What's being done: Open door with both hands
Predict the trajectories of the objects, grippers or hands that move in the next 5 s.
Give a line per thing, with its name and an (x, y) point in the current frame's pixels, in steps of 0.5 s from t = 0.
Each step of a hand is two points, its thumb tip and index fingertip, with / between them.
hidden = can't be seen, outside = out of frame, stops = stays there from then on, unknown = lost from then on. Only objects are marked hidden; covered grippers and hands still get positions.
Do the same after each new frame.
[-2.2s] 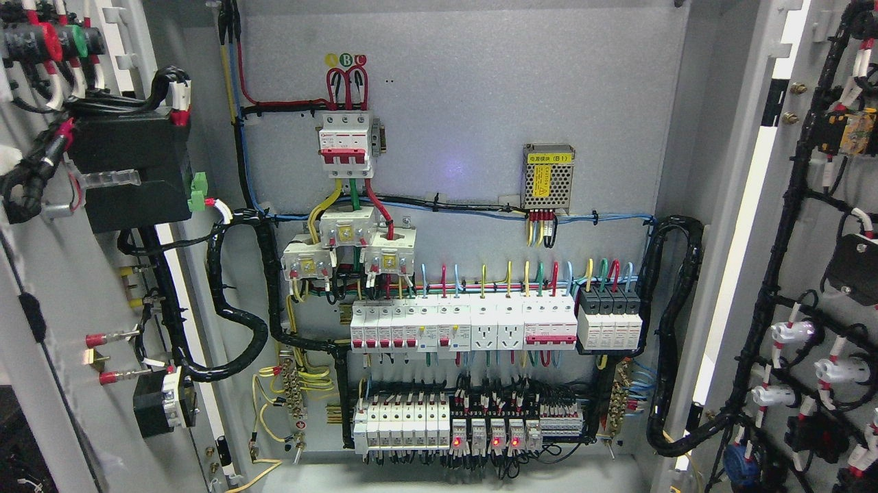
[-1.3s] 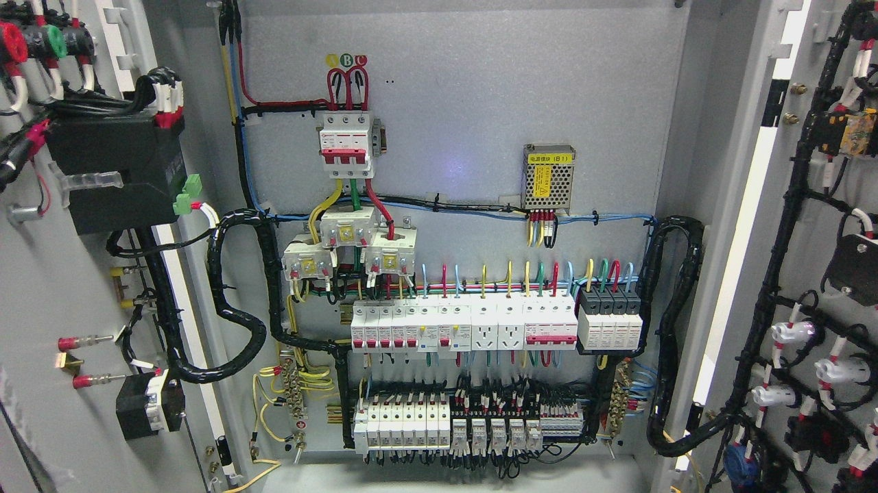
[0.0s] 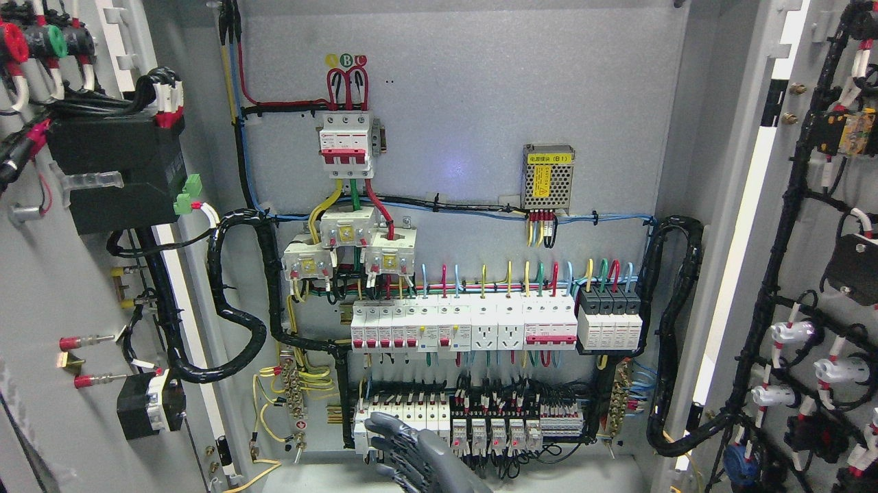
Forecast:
left hand: outside outside outside outside outside outside outside (269, 492)/(285, 478) (219, 491)/(243, 468) (169, 490)/(196, 465) (119, 488)/(150, 461)
right hand: (420, 433)/(370, 415) (498, 441)/(462, 424) (573, 451)/(549, 443) (636, 465)/(611, 455) (679, 474)/(654, 460) (721, 483)/(697, 464) (752, 469)/(735, 451) (787, 469)/(769, 449) (815, 467)/(793, 446) outside outside

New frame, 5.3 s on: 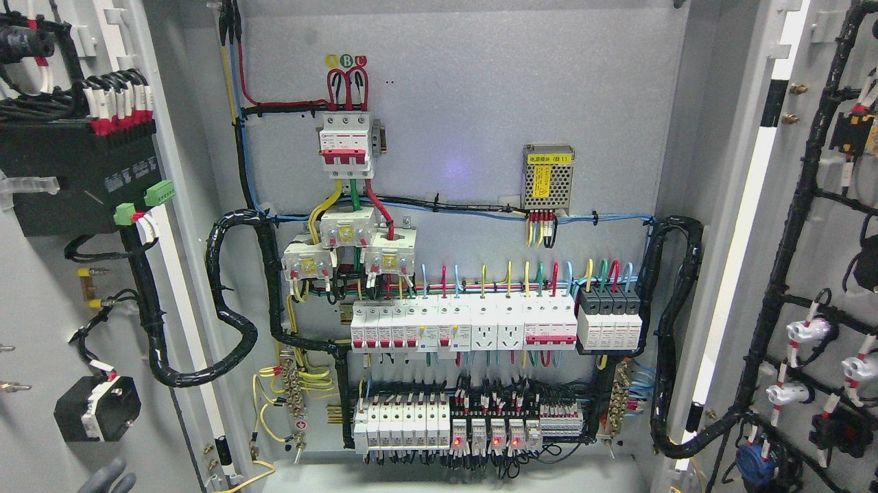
grey cabinet door with black meter: (73, 256) (68, 258) (64, 260) (61, 262) stops
left hand: (88, 488)/(122, 459) (48, 483)/(82, 459) (16, 478)/(48, 461) (3, 487)/(26, 467) (0, 492)/(3, 472) outside outside outside outside outside outside

